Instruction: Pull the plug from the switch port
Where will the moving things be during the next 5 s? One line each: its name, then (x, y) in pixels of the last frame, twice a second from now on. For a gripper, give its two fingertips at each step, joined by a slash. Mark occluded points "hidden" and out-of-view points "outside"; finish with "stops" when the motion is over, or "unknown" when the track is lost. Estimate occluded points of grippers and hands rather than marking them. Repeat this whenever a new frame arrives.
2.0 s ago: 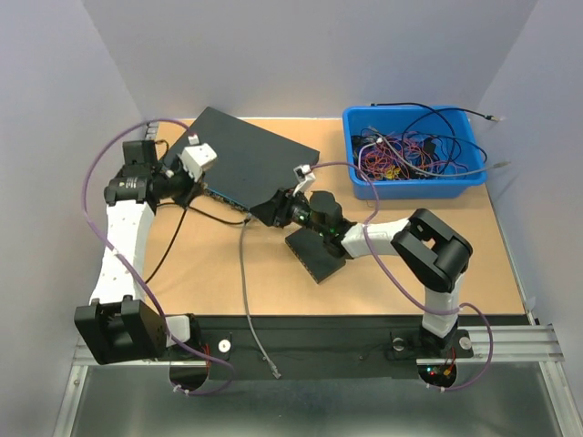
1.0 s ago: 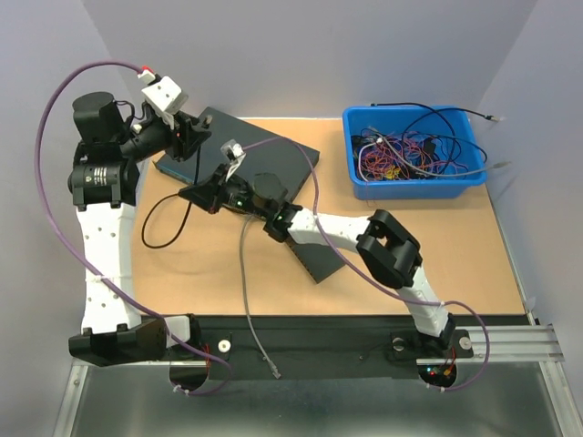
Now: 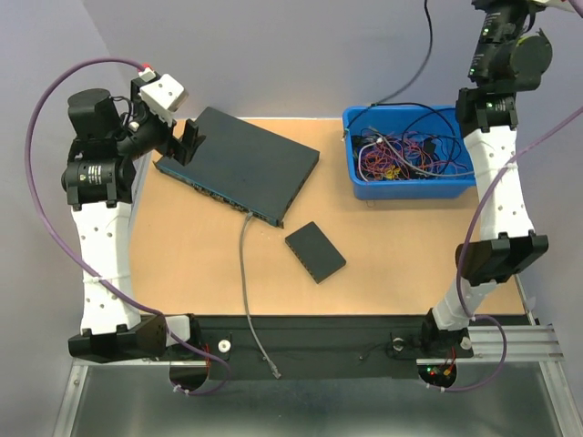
black network cable: (412, 78) (450, 92) (456, 105) (436, 114) (443, 121) (438, 129) (434, 137) stops
robot's left gripper: (174, 108)/(205, 134) (178, 115)/(208, 140) (180, 119)/(209, 142) (184, 128)/(212, 151) (187, 130)/(214, 152) (189, 130)/(215, 153) (191, 132)/(216, 154) (191, 162)/(216, 180) (189, 170)/(214, 185) (193, 173)/(217, 186) (195, 172)/(219, 185)
robot's right gripper: outside outside outside (405, 109)/(405, 109) (395, 129)/(423, 135) (483, 66)/(515, 82) (435, 103)/(464, 116) (319, 171)/(338, 176) (257, 212)/(270, 220) (248, 209)/(256, 218) (237, 211)/(248, 222)

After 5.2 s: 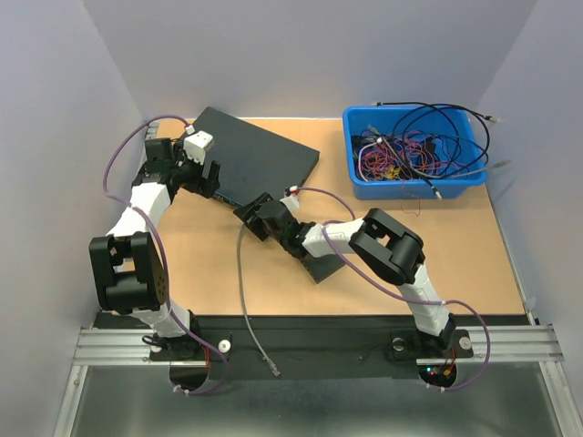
gray network cable: (243, 299) (244, 299) (241, 298) (227, 297) (224, 297) (224, 297) (224, 297) (223, 297) (221, 297) (214, 297) (214, 297)
robot's left gripper: (196, 172)/(219, 185) (197, 172)/(220, 185) (201, 171)/(223, 183) (209, 172)/(231, 184) (211, 172)/(233, 184) (227, 188)/(241, 200) (237, 214)/(250, 228) (235, 231)/(245, 243) (237, 238)/(243, 246) stops
robot's right gripper: (237, 211)/(247, 222) (242, 213)/(250, 221) (242, 214)/(250, 220) (244, 210)/(250, 220) (257, 200)/(260, 214) (269, 212)/(279, 223) (285, 219)/(296, 230) (265, 226)/(275, 238) (254, 217)/(260, 230) (255, 211)/(259, 222) (254, 212)/(258, 221)

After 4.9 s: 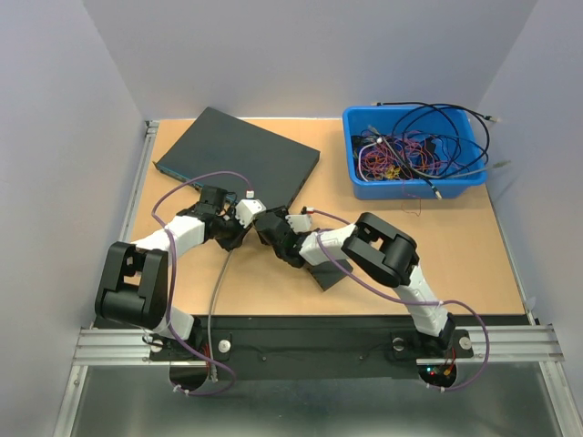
gray network cable: (214, 297) (213, 297) (212, 297) (213, 297) (215, 297) (218, 297) (222, 296) (227, 295) (233, 293) (271, 230) (368, 105)
robot's left gripper: (239, 241)/(241, 244) (239, 241)/(241, 244) (240, 240)/(241, 243) (240, 240)/(241, 242) (241, 238)/(242, 240) (238, 235)/(247, 248) (222, 196)/(234, 211) (225, 198)/(237, 211) (220, 193)/(233, 206) (205, 181)/(220, 194) (205, 183)/(219, 196)
robot's right gripper: (254, 212)/(258, 221) (255, 212)/(258, 219) (255, 210)/(258, 215) (256, 211)/(256, 211) (258, 209)/(258, 210) (257, 210)/(257, 211) (253, 213)/(254, 214) (254, 222)/(255, 223) (255, 219)/(256, 219) (269, 136)/(270, 136) outside

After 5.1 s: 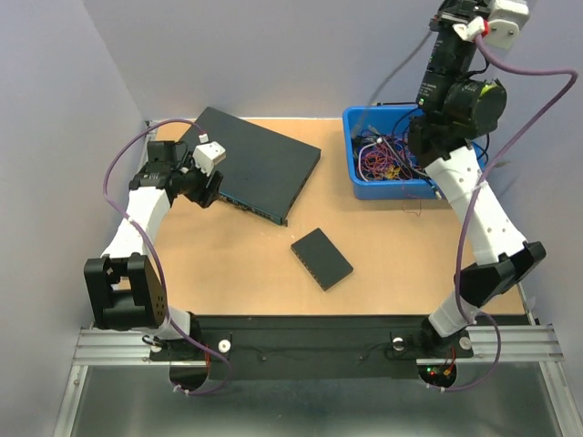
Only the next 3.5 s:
gray network cable: (387, 80) (387, 137) (390, 141) (383, 141) stops
robot's left gripper: (205, 183)/(219, 196) (203, 184)/(218, 197) (204, 185)/(219, 198) (204, 187)/(219, 200) (200, 187)/(215, 199) (182, 193)/(200, 202) (189, 204)/(206, 214) (190, 209)/(207, 220)
robot's right gripper: outside (404, 98)/(406, 98) (397, 113)/(428, 112) (408, 66)/(439, 73) (420, 113)/(449, 125) (435, 175)/(462, 194) (427, 208)/(452, 225) (427, 212)/(451, 229)

